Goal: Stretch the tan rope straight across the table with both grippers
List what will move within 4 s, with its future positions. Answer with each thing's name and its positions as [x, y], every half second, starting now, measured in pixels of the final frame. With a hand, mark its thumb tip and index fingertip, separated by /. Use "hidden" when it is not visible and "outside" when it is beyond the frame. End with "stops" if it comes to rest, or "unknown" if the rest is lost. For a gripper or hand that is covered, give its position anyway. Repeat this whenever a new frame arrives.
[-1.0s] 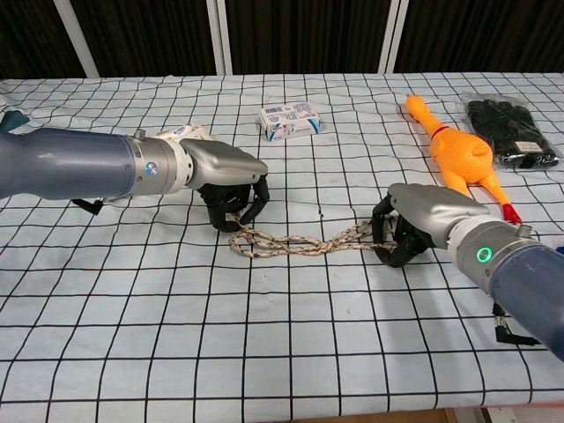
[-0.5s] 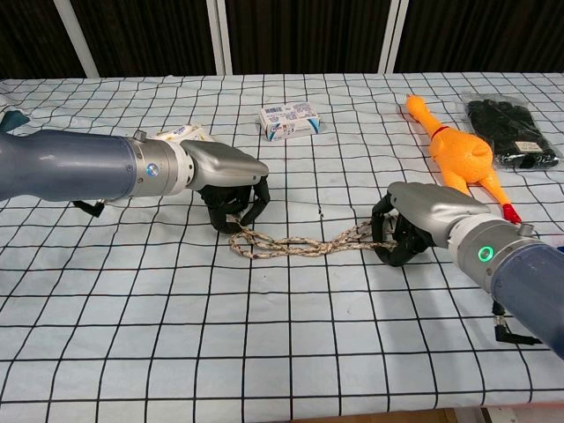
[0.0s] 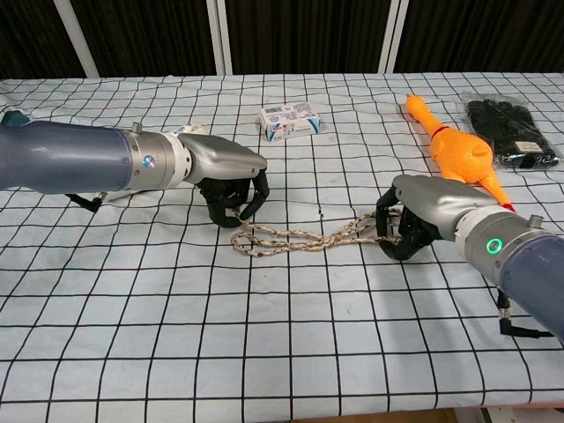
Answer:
tan braided rope: [313, 239] [321, 202] [316, 145] [324, 117] [312, 140] [304, 175] [307, 207] stops
left robot hand: [238, 223]/[243, 217] [217, 187]/[223, 180] [147, 120]/[152, 113] [80, 95]/[84, 87] [45, 112]/[47, 103] [19, 138]/[23, 130] [31, 185]/[48, 174] [8, 174]/[60, 139] outside
right robot hand: [382, 244]/[382, 235] [420, 215]/[419, 206] [509, 168]/[507, 160] outside outside outside outside outside outside

